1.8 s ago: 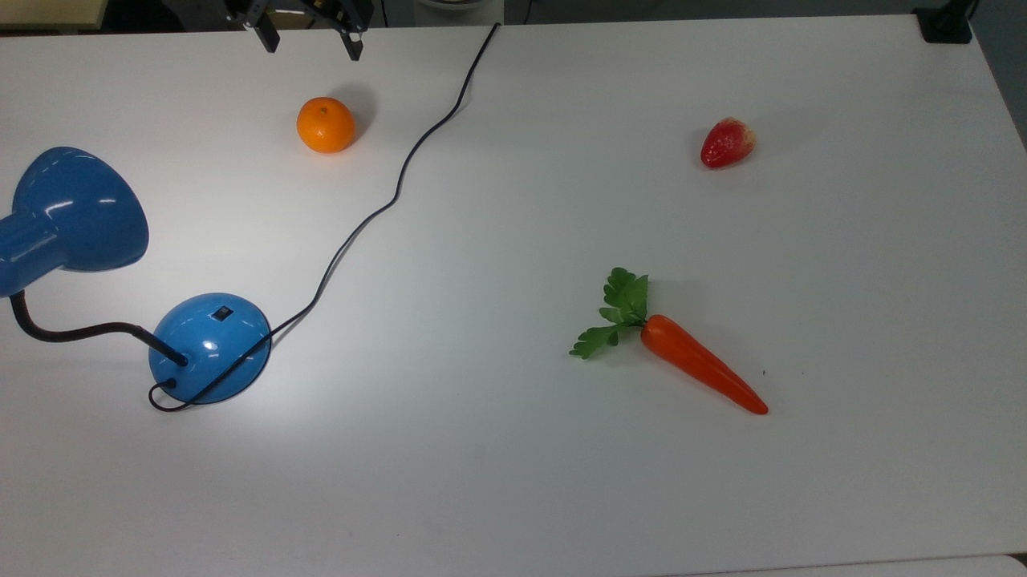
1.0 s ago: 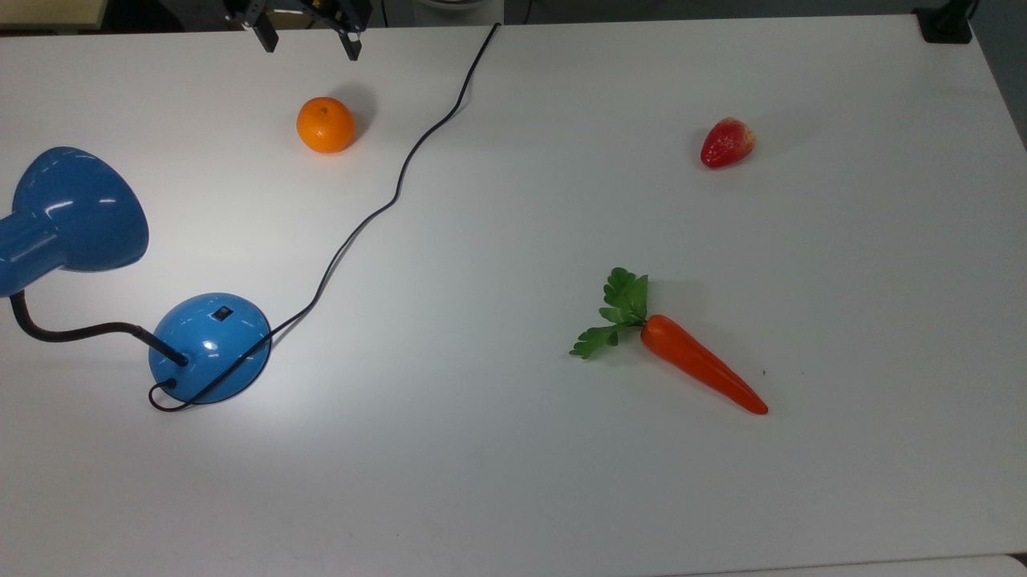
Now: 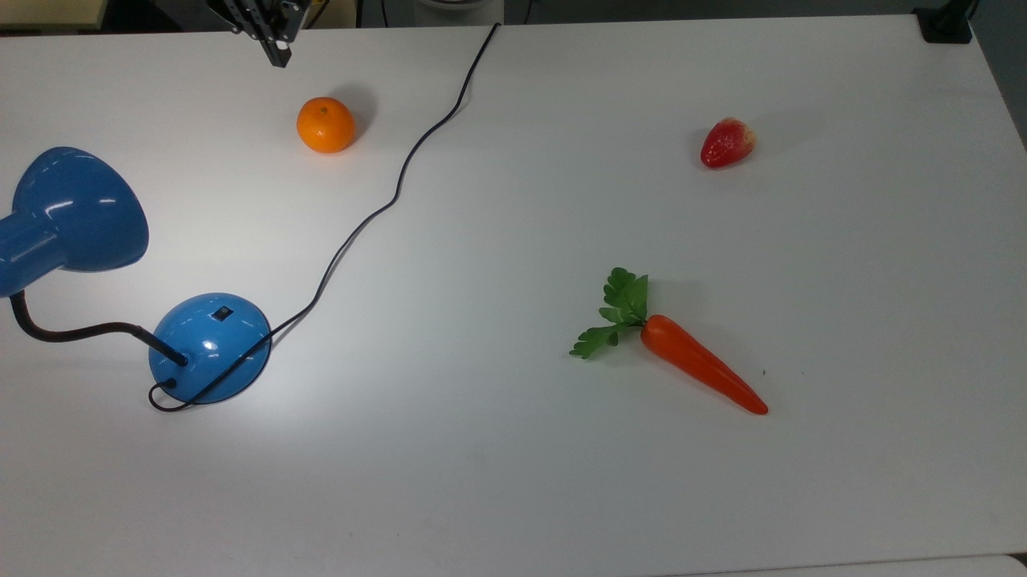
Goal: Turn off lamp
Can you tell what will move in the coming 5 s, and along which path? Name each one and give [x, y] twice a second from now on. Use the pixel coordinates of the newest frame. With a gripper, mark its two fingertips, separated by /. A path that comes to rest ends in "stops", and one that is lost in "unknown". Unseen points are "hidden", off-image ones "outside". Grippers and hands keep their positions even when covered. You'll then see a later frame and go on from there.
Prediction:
gripper: [280, 61]/[285, 62] [261, 74]/[262, 74] [233, 95]/[233, 96] [212, 137]/[213, 137] [197, 191]/[198, 191] [185, 230]/[186, 230] [201, 266]/[201, 266] [211, 285]/[211, 285] [213, 291]/[214, 291] [221, 296]/[222, 296] [221, 302]/[221, 303]

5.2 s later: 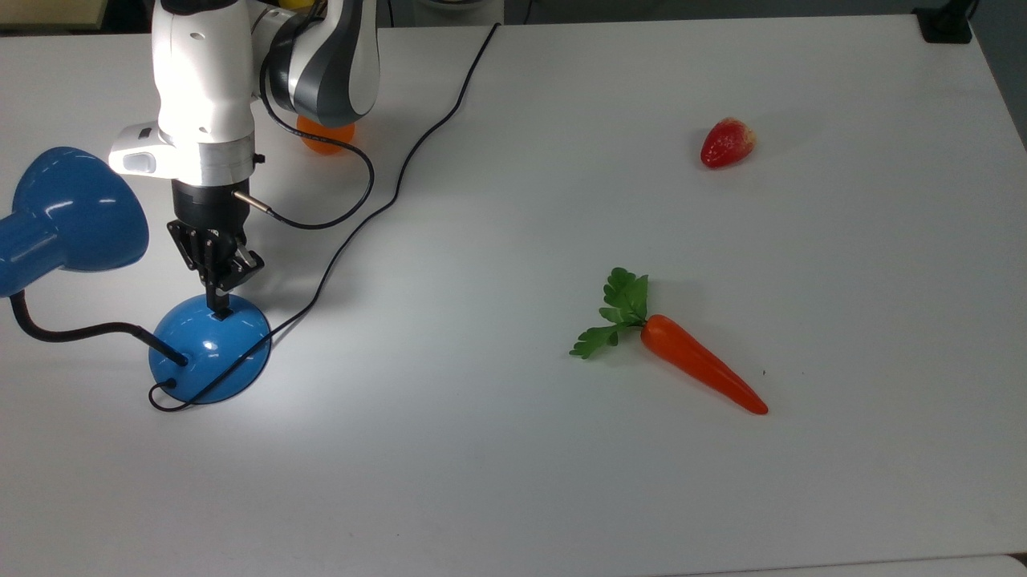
gripper: [219, 305]/[220, 306] [221, 310]/[221, 310] [222, 311]/[223, 311] [222, 312]/[222, 312] [223, 313]/[224, 313] [223, 313]/[224, 313] [223, 312]/[223, 313] [231, 281]/[231, 282] [238, 220]/[239, 220] [244, 141]/[247, 142] [245, 110]/[290, 119]

